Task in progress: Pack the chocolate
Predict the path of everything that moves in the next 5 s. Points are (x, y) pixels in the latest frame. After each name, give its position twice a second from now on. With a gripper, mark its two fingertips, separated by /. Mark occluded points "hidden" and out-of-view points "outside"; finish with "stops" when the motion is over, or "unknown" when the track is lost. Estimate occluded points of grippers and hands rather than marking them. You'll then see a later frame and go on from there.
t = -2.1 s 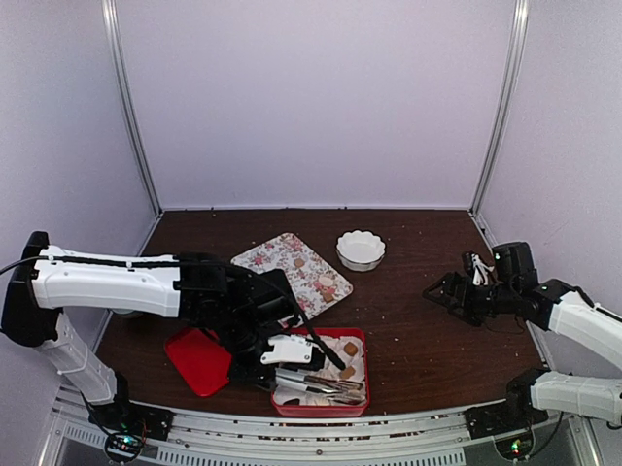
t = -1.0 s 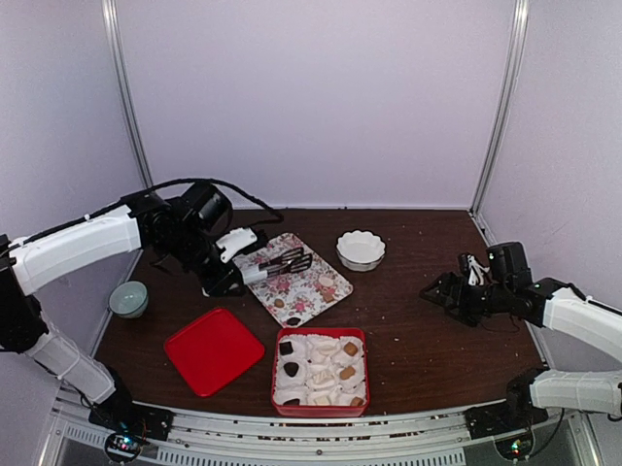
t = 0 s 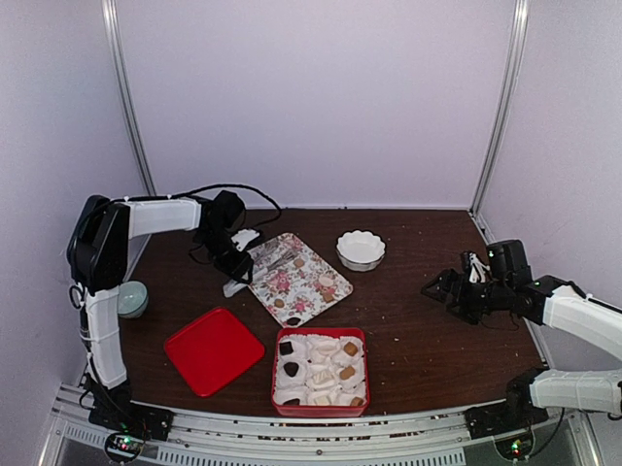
red square lid: (214, 350) (214, 350) (214, 350) (214, 350) (214, 350) (214, 350) (226, 342) (233, 309) (247, 324) (262, 345) (278, 366)
robot's left gripper: (239, 276)/(250, 283) (230, 262)/(248, 273) (197, 300)/(215, 308) (216, 326)/(231, 335) (231, 354)/(244, 364) (245, 371)/(251, 376) (253, 355)/(253, 355) (250, 318)/(250, 318) (249, 348)/(248, 348) (270, 369)/(270, 369) (283, 373)/(283, 373)
robot's right gripper: (422, 290)/(445, 308) (424, 285)/(448, 302) (421, 271)/(444, 289) (419, 267)/(442, 284) (426, 271)/(449, 288) (428, 274)/(451, 290) (427, 274)/(450, 289) (413, 244)/(430, 243) (389, 311)/(394, 267) (349, 343)/(351, 285) (326, 369)/(320, 318)

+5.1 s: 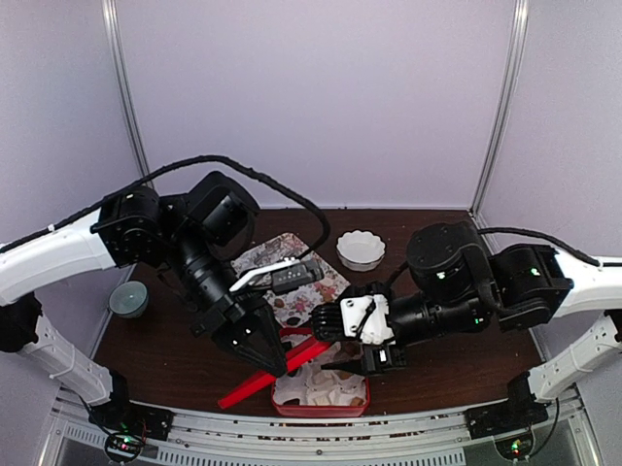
red square lid: (280, 369) (286, 372) (297, 336) (306, 296) (300, 336) (306, 362) (317, 360) (325, 363) (330, 365) stops
robot's left gripper: (283, 372)/(283, 373) (279, 375)/(279, 376) (252, 288)/(255, 307) (189, 263)/(223, 270) (208, 314)/(239, 321) (233, 353)/(255, 356) (268, 365)/(282, 368) (277, 367)/(288, 370) (282, 369)/(293, 373) (282, 369)/(292, 372) (279, 361)/(287, 366)
robot's right gripper: (324, 368)/(318, 322) (318, 362)/(315, 343) (321, 346)/(321, 339) (338, 269)/(340, 270) (322, 322)/(324, 325) (329, 339)/(330, 341) (341, 338)/(344, 341) (356, 333)/(372, 342) (372, 349)/(397, 354) (369, 363)/(380, 366) (369, 363)/(376, 364)

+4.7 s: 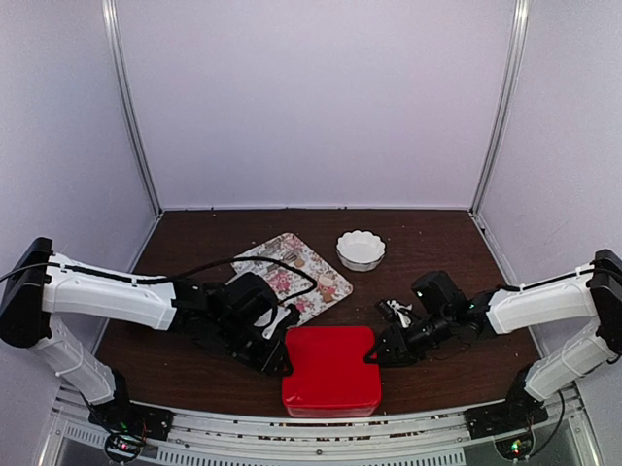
robot's left gripper: (282, 369)/(291, 373) (288, 333)/(296, 341) (380, 362)/(380, 363) (379, 392)/(379, 392) (367, 410)/(367, 411) (380, 391)/(380, 391) (368, 402)/(368, 403) (302, 318)/(307, 326) (286, 314)/(286, 314) (302, 332)/(302, 332) (285, 333)/(296, 345)
robot's right gripper: (367, 364)/(376, 366) (369, 362)/(376, 364) (369, 362)/(376, 364) (370, 363)/(376, 365) (371, 363)/(376, 365) (372, 363)/(376, 365) (371, 363)/(377, 365) (389, 340)/(406, 343) (383, 304)/(394, 304) (373, 335)/(380, 334) (372, 329)/(390, 327)

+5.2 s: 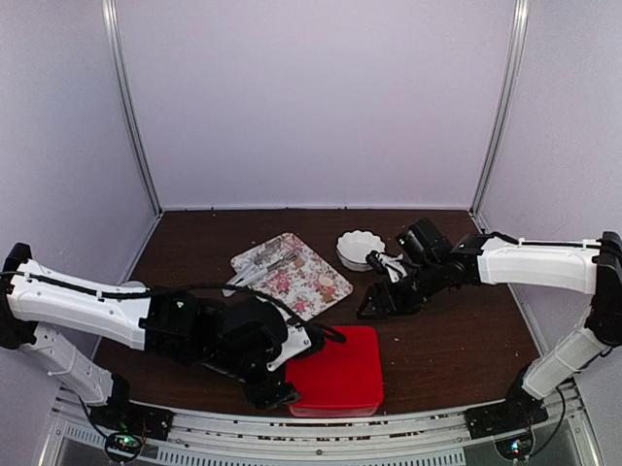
red square lid: (333, 367) (333, 366) (332, 345) (334, 345) (333, 348) (332, 350) (332, 350) (333, 340) (336, 327) (336, 329) (333, 338)
red box of chocolates: (333, 373) (333, 373) (332, 353) (334, 352) (333, 355) (332, 357) (332, 357) (333, 347) (336, 335) (336, 337) (333, 346)
robot's left gripper: (283, 365)/(298, 396) (284, 371)/(303, 408) (255, 335)/(281, 363) (251, 323)/(277, 346) (264, 304)/(290, 326) (247, 329)/(271, 356) (265, 366)/(290, 391) (254, 341)/(282, 358) (260, 324)/(287, 340) (259, 325)/(286, 341) (258, 329)/(284, 346)
robot's right gripper: (359, 316)/(380, 314) (350, 331)/(366, 328) (361, 339)/(375, 336) (364, 352)/(379, 352) (357, 370)/(376, 372) (368, 309)/(390, 311) (354, 315)/(373, 315) (367, 345)/(383, 345) (372, 331)/(389, 333) (370, 311)/(388, 313) (363, 351)/(378, 351)

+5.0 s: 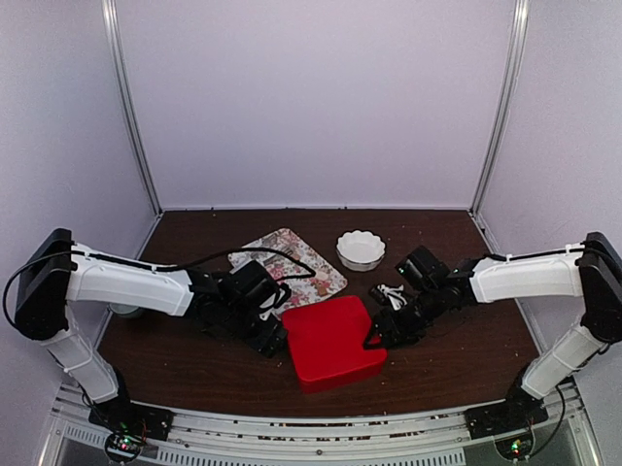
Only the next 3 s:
robot's left gripper: (258, 329)/(284, 346) (255, 318)/(274, 331) (290, 360)/(296, 367) (287, 333)/(294, 339) (292, 311)/(299, 314) (246, 259)/(281, 268) (162, 241)/(195, 236)
robot's right gripper: (364, 347)/(378, 347) (367, 344)/(384, 345) (360, 352)/(371, 351) (364, 334)/(374, 335) (357, 316)/(368, 317) (387, 265)/(409, 271) (458, 242)/(483, 255)

